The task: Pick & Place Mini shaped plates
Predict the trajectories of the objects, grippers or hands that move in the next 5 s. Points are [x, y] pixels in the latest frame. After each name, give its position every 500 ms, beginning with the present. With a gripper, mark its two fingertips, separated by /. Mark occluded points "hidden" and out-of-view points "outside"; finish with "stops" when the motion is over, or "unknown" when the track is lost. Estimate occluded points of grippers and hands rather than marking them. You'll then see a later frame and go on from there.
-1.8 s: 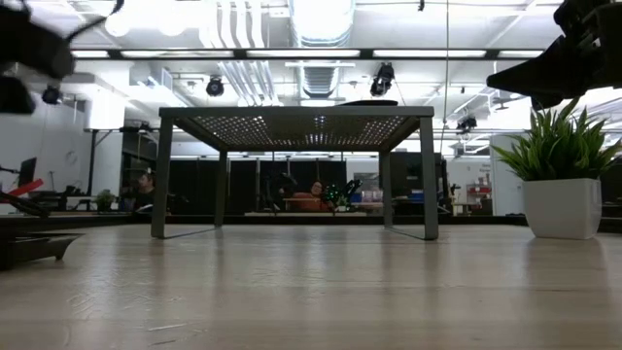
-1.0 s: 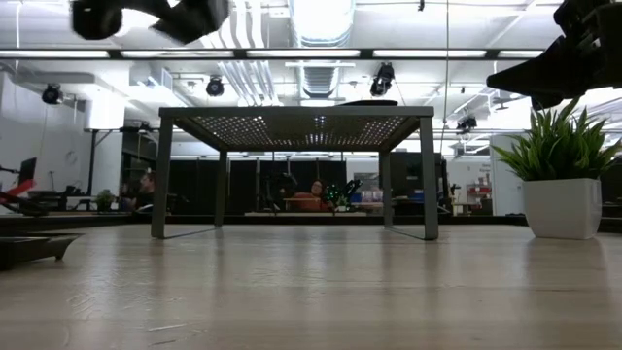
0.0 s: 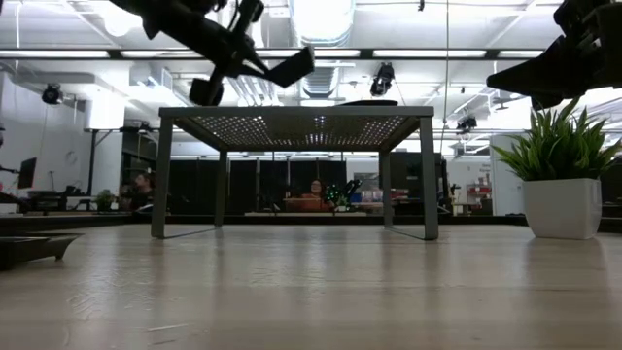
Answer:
small black bowl: [291, 67] [286, 84] [280, 93] hidden hidden hidden hidden hidden hidden hidden hidden
robot's left gripper: [274, 52]/[274, 52] [270, 68]/[270, 68] [265, 77]/[265, 77] [264, 79]/[271, 66] [250, 26]/[253, 3] outside outside outside outside outside outside

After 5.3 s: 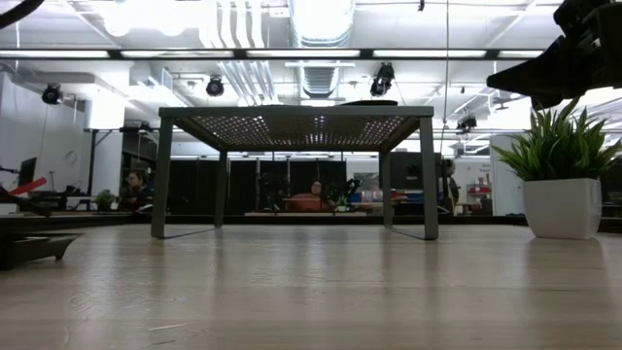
small black bowl: hidden hidden [10, 49] [202, 45] [261, 55] [290, 77] [288, 88] [283, 111] stops
robot's left gripper: outside outside outside [167, 21]/[167, 21] [234, 32]/[234, 32] [267, 55]/[267, 55] [266, 61]/[266, 60] [262, 62]/[267, 50] [250, 3]/outside outside [82, 6]/outside

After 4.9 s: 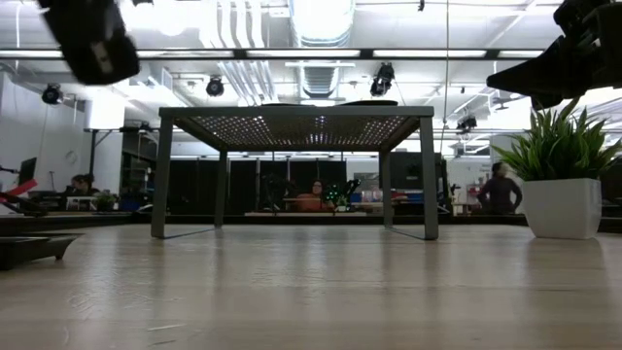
black rectangular footed plate: [25, 249] [25, 249] [25, 249] [25, 249] [25, 249] [27, 247] [31, 243] [116, 116] [212, 32] hidden hidden
robot's left gripper: outside [22, 101]/[1, 73] [39, 156]/[23, 135] [45, 160]/[27, 138] [43, 183]/[23, 163] [33, 218]/[12, 203] [23, 213]/[22, 212] [106, 83]/[106, 83] outside outside outside
robot's right gripper: [486, 82]/[486, 82] [486, 82]/[486, 82] [486, 82]/[486, 82] [486, 82]/[486, 82] [486, 82]/[486, 82] [486, 82]/[486, 82] [486, 82]/[486, 82] [486, 82]/[486, 82] [486, 82]/[486, 82] [486, 82]/[486, 82] [485, 69]/[485, 69]

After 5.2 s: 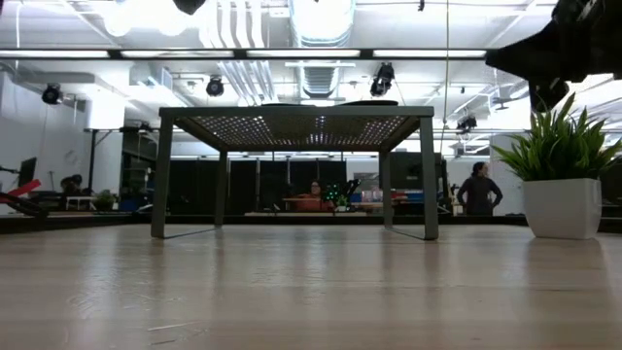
black rectangular footed plate: hidden hidden [353, 0] [383, 0] hidden hidden hidden hidden hidden hidden [375, 16]
robot's right gripper: [485, 59]/[485, 59] outside outside outside outside outside outside outside outside outside [393, 19]/[393, 19]

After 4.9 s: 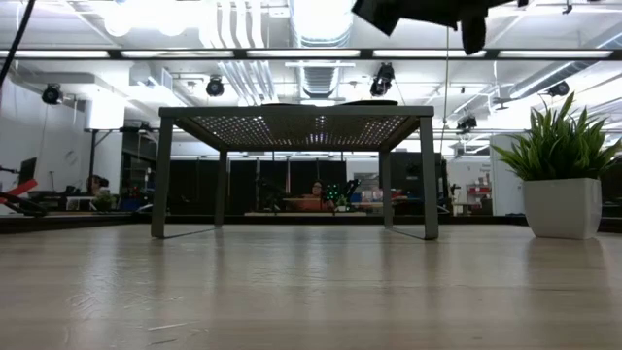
black rectangular footed plate: [377, 13] [365, 31] [349, 72] [352, 106] [352, 105] hidden hidden hidden hidden hidden hidden
robot's right gripper: [395, 12]/[395, 12] [380, 35]/[380, 36] [361, 71]/[361, 71] [361, 106]/[361, 106] [360, 104]/[360, 104] [358, 99]/[363, 108] [364, 62]/[368, 74] [350, 25]/[350, 25] outside outside outside

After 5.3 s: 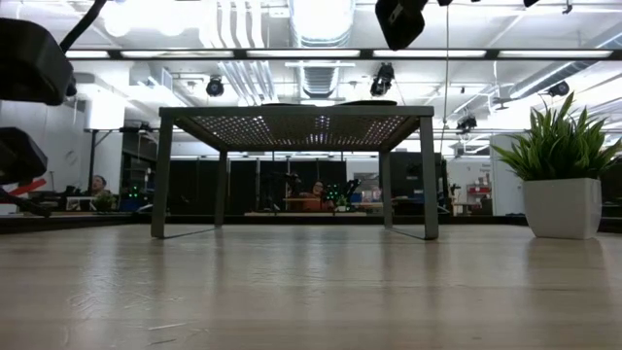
robot's left gripper: outside outside outside [154, 90]/[154, 90] outside outside outside outside outside [176, 32]/[176, 32] outside
robot's right gripper: outside outside outside outside outside outside outside outside outside [359, 16]/[359, 16] outside

